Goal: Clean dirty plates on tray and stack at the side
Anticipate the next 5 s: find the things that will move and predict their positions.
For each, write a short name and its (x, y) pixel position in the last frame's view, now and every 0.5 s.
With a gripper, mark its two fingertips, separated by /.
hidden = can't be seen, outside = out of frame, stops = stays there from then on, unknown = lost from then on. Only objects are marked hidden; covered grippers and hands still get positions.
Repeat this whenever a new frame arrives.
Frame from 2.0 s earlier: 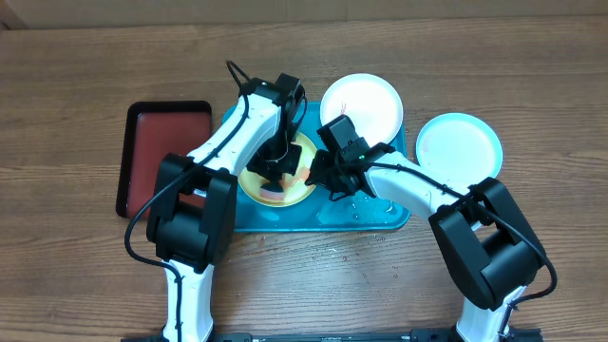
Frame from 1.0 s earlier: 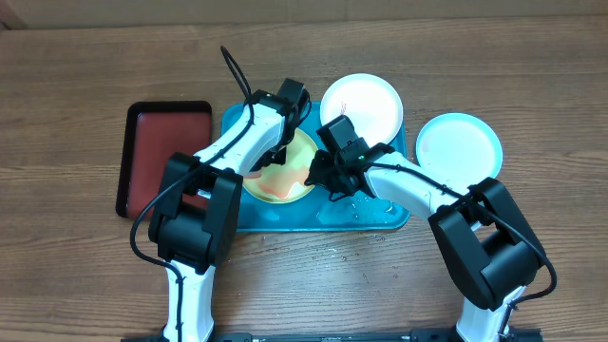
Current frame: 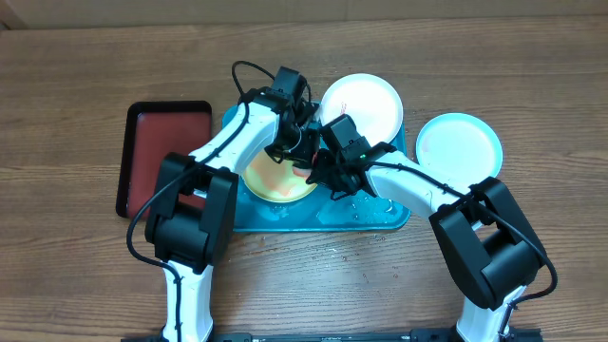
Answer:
yellow plate: (280, 164) (276, 174) (274, 176) (274, 174) (275, 173) (275, 171) (277, 168) (272, 177) (278, 177) (301, 177) (320, 155)
pink and green sponge: (303, 164) (284, 162) (268, 186) (257, 180) (255, 178) (279, 182) (279, 157) (260, 166) (255, 117) (251, 140) (250, 143)
robot's left gripper: (307, 155)/(307, 155) (277, 157)/(277, 157) (271, 181)/(271, 181) (282, 158)/(282, 158) (249, 180)/(250, 180) (290, 178)/(291, 178) (268, 150)/(268, 150) (269, 174)/(269, 174) (246, 110)/(247, 110) (249, 134)/(250, 134) (249, 138)/(249, 137)
robot's right gripper: (320, 177)/(320, 177) (317, 180)/(317, 180) (316, 181)/(316, 181) (316, 180)/(316, 180) (316, 180)/(316, 180) (317, 179)/(317, 179) (317, 177)/(317, 177) (315, 179)/(315, 180) (321, 188)/(321, 188) (349, 181)/(349, 181) (370, 165)/(370, 165)

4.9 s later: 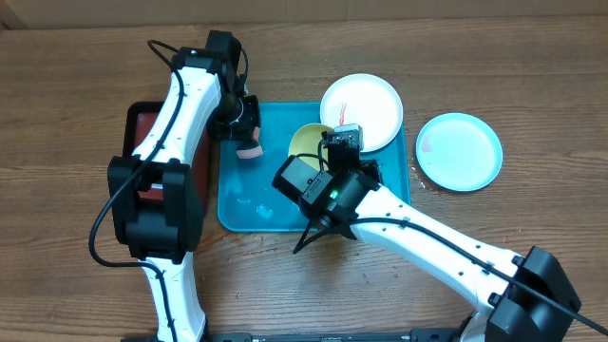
yellow plate: (317, 157) (330, 146) (324, 145) (319, 144) (361, 137) (403, 130) (468, 143) (459, 151) stops
white plate: (361, 112) (361, 112) (361, 112) (361, 112) (361, 112) (361, 112) (361, 112) (361, 112) (361, 112) (361, 112) (353, 124)
pink and green sponge: (250, 143) (250, 143) (250, 143) (250, 143) (250, 143) (250, 143) (250, 143) (250, 143) (246, 125) (254, 117) (252, 117)
robot's left gripper: (249, 138)/(249, 137) (249, 137)/(249, 137) (249, 137)/(249, 137) (249, 138)/(249, 137) (249, 137)/(249, 137) (249, 137)/(249, 137) (249, 137)/(249, 137) (249, 137)/(249, 137) (243, 108)/(243, 108) (254, 108)/(255, 108) (253, 108)/(253, 108)
robot's right gripper: (367, 168)/(367, 168) (371, 156)/(371, 156) (363, 150)/(363, 150) (360, 156)/(360, 156) (380, 171)/(380, 171) (446, 151)/(446, 152) (499, 172)/(499, 172) (486, 170)/(494, 178) (436, 120)/(445, 127) (393, 125)/(400, 129) (388, 149)/(390, 150)

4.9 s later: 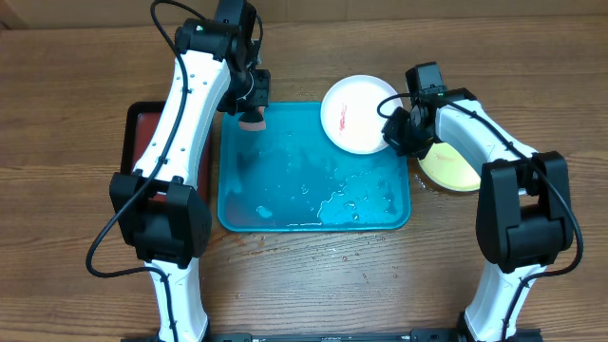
white plate: (362, 114) (316, 164) (304, 173) (302, 170) (296, 159) (294, 154) stops
pink and green sponge: (252, 117) (252, 117) (252, 117) (252, 117) (252, 117) (253, 120) (268, 145) (277, 160) (273, 161) (267, 159) (276, 168)
robot's left gripper: (253, 108)/(253, 108) (253, 108)/(253, 108) (253, 107)/(253, 107) (253, 107)/(253, 107) (253, 106)/(253, 106) (253, 108)/(253, 108) (276, 141)/(276, 141) (279, 153)/(280, 153) (300, 162)/(300, 162) (259, 150)/(259, 150) (284, 162)/(284, 163)
robot's right gripper: (389, 144)/(393, 147) (356, 179)/(356, 179) (339, 177)/(352, 179) (331, 154)/(344, 154) (336, 162)/(336, 162) (334, 164)/(334, 164) stops

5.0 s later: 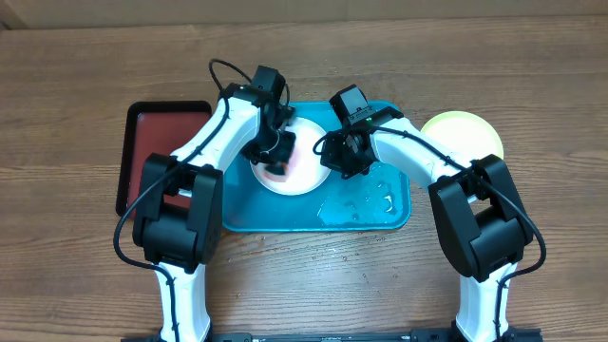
white plate: (291, 156) (291, 156) (290, 163) (289, 160) (293, 161) (316, 156) (335, 145) (347, 132) (360, 118) (369, 111) (372, 114)
pink and green sponge: (276, 168) (282, 148) (261, 176) (268, 157) (260, 135) (259, 134) (263, 142) stops
robot's left gripper: (284, 162)/(284, 163) (282, 139)/(283, 140) (259, 172)/(259, 172) (297, 145)/(298, 145) (255, 121)/(255, 121) (260, 122)/(261, 122) (263, 135)/(263, 135) stops
robot's right gripper: (332, 165)/(332, 165) (332, 165)/(332, 165) (330, 166)/(330, 167) (330, 166)/(330, 166) (331, 168)/(331, 168) (365, 161)/(365, 161) (377, 154)/(377, 154) (388, 146)/(388, 146) (395, 138)/(395, 138) (427, 130)/(427, 130) (428, 141)/(428, 141)

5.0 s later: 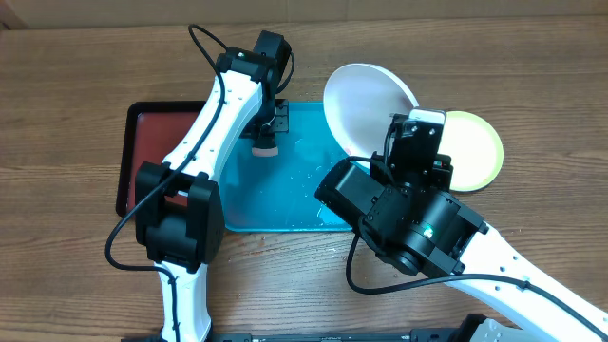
white plate: (372, 114) (464, 98) (503, 115) (470, 144) (461, 149) stops
pink and green sponge: (265, 144) (266, 144) (266, 143) (259, 138) (216, 121) (166, 136) (162, 155) (171, 165) stops
robot's left gripper: (265, 135)/(265, 135) (265, 135)/(266, 135) (265, 135)/(266, 135) (266, 133)/(266, 133) (230, 108)/(230, 108) (145, 122)/(146, 122) (169, 157)/(169, 157) (151, 170)/(192, 167) (130, 112)/(183, 107) (138, 111)/(191, 105) (138, 111)/(191, 105)
robot's right gripper: (428, 141)/(428, 141) (504, 136)/(504, 136) (536, 152)/(536, 152) (500, 174)/(500, 174) (477, 168)/(492, 183) (423, 130)/(450, 144) (395, 136)/(426, 146) (396, 137)/(427, 147) (415, 112)/(452, 121) (495, 126)/(563, 136) (524, 177)/(595, 180)

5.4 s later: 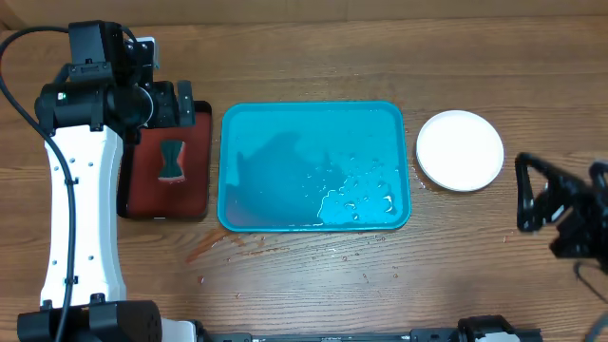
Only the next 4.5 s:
robot's left gripper: (138, 111)/(191, 105) (139, 111)/(192, 105) (139, 111)/(192, 105) (139, 111)/(192, 105) (139, 111)/(192, 105) (139, 111)/(192, 105) (137, 110)/(190, 104) (83, 122)/(156, 118) (136, 176)/(196, 177) (156, 193)/(210, 195)
robot's right gripper: (521, 159)/(593, 165) (488, 144)/(554, 138) (446, 179)/(500, 169) (435, 190)/(486, 179) (424, 199)/(471, 188) stops

